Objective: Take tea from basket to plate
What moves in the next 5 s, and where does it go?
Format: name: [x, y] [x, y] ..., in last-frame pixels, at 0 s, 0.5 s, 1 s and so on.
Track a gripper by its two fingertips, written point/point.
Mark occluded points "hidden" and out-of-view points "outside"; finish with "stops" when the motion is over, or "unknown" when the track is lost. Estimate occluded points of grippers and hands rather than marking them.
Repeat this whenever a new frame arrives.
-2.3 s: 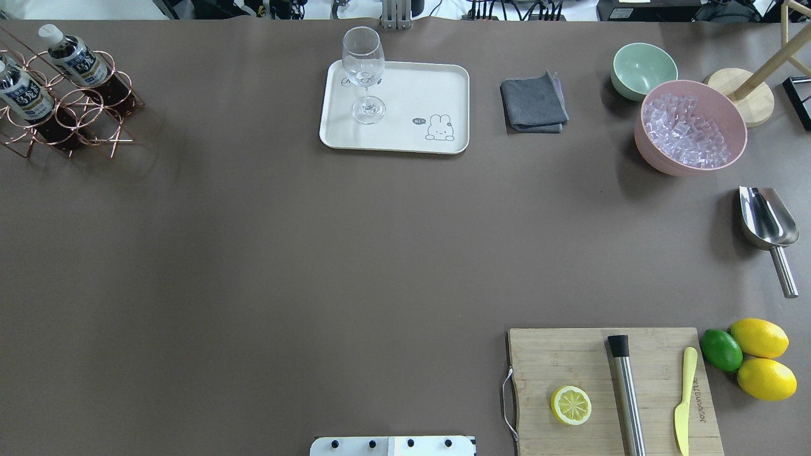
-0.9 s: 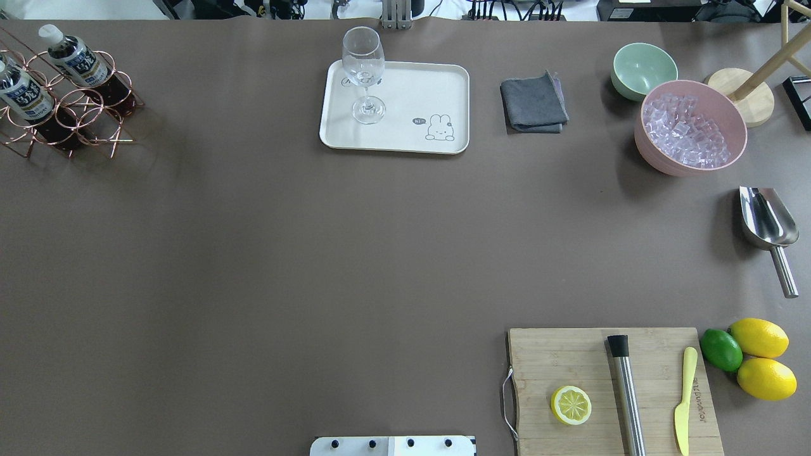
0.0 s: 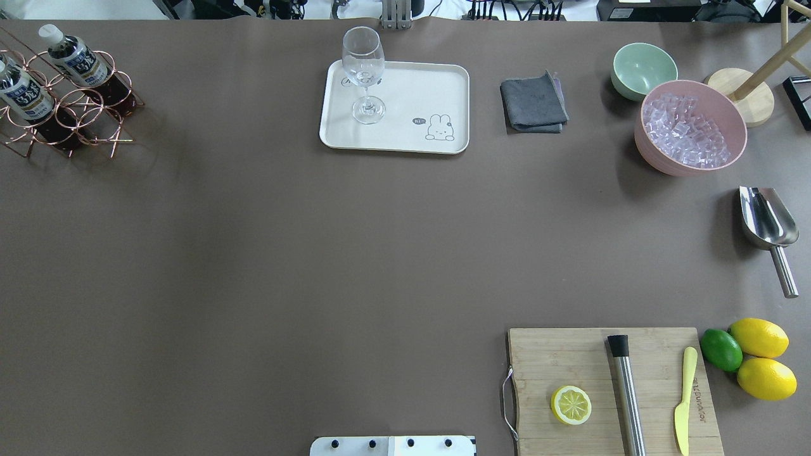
copper wire bottle basket: [61, 96] [61, 96] [61, 96] [61, 96] [61, 96] [61, 98] [58, 103] [73, 107] [102, 109] [208, 122] [322, 176]
tea bottle with white cap: [89, 71] [89, 71] [89, 71] [89, 71] [89, 71] [88, 73] [87, 76] [111, 76] [154, 72] [263, 90] [377, 145]
tea bottle with white cap: [35, 105] [35, 105] [35, 105] [35, 105] [35, 105] [35, 106] [32, 109] [51, 112] [87, 113] [201, 136] [317, 193]
tea bottle with white cap: hidden hidden hidden hidden hidden hidden hidden hidden [48, 67] [150, 87] [268, 144]
robot's left gripper: outside outside outside outside outside outside outside outside outside [138, 17]/[136, 33] [289, 83]/[288, 99]
robot's right gripper: outside outside outside outside outside [797, 162]/outside [783, 161]/outside [741, 141]/[776, 109] [710, 124]/[742, 92] [696, 112]/[723, 80] [643, 119]/[669, 87]

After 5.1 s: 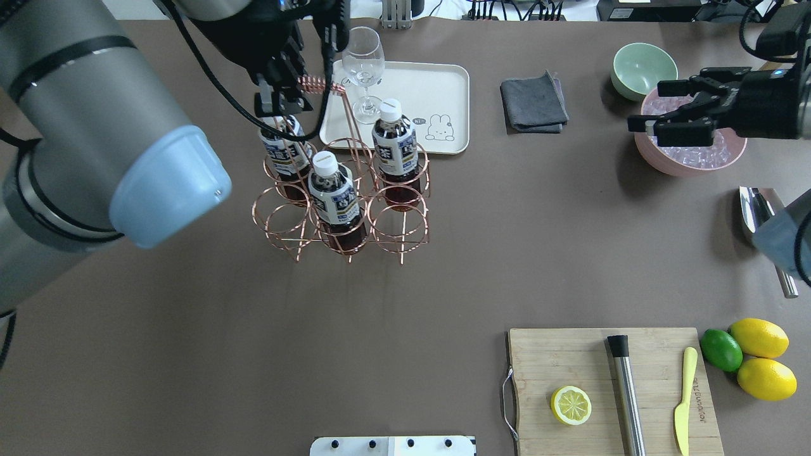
copper wire bottle basket: [342, 186] [396, 231] [404, 256] stops
tea bottle with white cap: [397, 156] [449, 199] [456, 226] [451, 211] [446, 213] [444, 223] [444, 223] [444, 223] [445, 220] [446, 216] [446, 203]
tea bottle with white cap: [337, 204] [391, 251] [400, 276] [400, 264] [397, 266] [394, 275] [394, 275] [394, 275] [397, 273] stops
tea bottle with white cap: [289, 155] [338, 198] [346, 227] [343, 215] [340, 218] [338, 228] stops
robot's left gripper: [311, 97]/[310, 113] [382, 165]/[381, 181] [389, 182]/[389, 198] [384, 184]/[385, 199] stops
robot's right gripper: [624, 122]/[651, 90] [548, 144]/[581, 111] [518, 155]/[553, 122] [493, 173]/[528, 141] [477, 192]/[514, 160] [445, 197]/[484, 165] [437, 200]/[476, 167] [434, 203]/[473, 169] [434, 199]/[469, 168] [438, 182]/[453, 169] [439, 169]/[454, 156]

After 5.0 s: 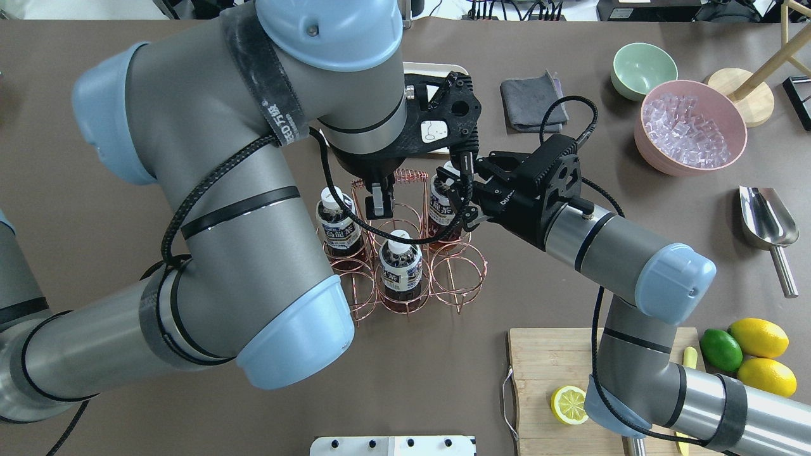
copper wire bottle basket: [400, 251] [403, 251] [404, 250] [403, 250] [403, 247] [406, 230] [374, 195] [308, 146] [200, 116] [79, 107] [37, 112]
tea bottle with white cap: [446, 205] [451, 185] [455, 172] [490, 126] [511, 88] [493, 74] [463, 68] [440, 76] [436, 85] stops
tea bottle with white cap: [400, 271] [405, 268] [408, 265] [404, 267] [402, 264] [403, 248] [368, 213] [301, 162] [185, 128] [51, 117] [8, 128]
tea bottle with white cap: [338, 231] [338, 232] [340, 233] [339, 231] [340, 224] [344, 203] [314, 165] [249, 114] [137, 77] [34, 57] hidden
robot's left gripper: [381, 181]/[382, 197] [381, 181]/[381, 197] [380, 181]/[381, 197] [381, 180]/[382, 196] [381, 179]/[381, 195] [371, 158]/[371, 174] [315, 93]/[315, 110] [198, 22]/[196, 39] outside outside outside
robot's right gripper: [439, 170]/[454, 158] [447, 140]/[463, 126] [468, 89]/[485, 75] [496, 51]/[513, 37] [514, 38]/[530, 25] [479, 14]/[495, 4] [446, 13]/[462, 5] [431, 38]/[447, 30] [428, 43]/[444, 34] [413, 55]/[454, 34] [414, 57]/[457, 35]

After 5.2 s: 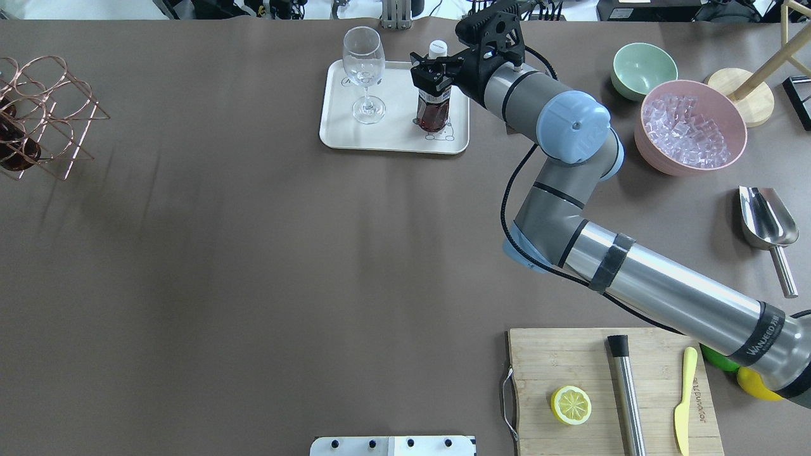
copper wire bottle basket: [32, 113] [26, 121] [30, 122] [35, 122] [35, 122] [36, 122] [39, 122] [41, 125] [44, 126] stops
robot's right gripper: [416, 58]/[460, 35] [471, 87]/[520, 65] [592, 172]/[640, 166] [702, 160]/[758, 155] outside outside outside outside outside outside outside

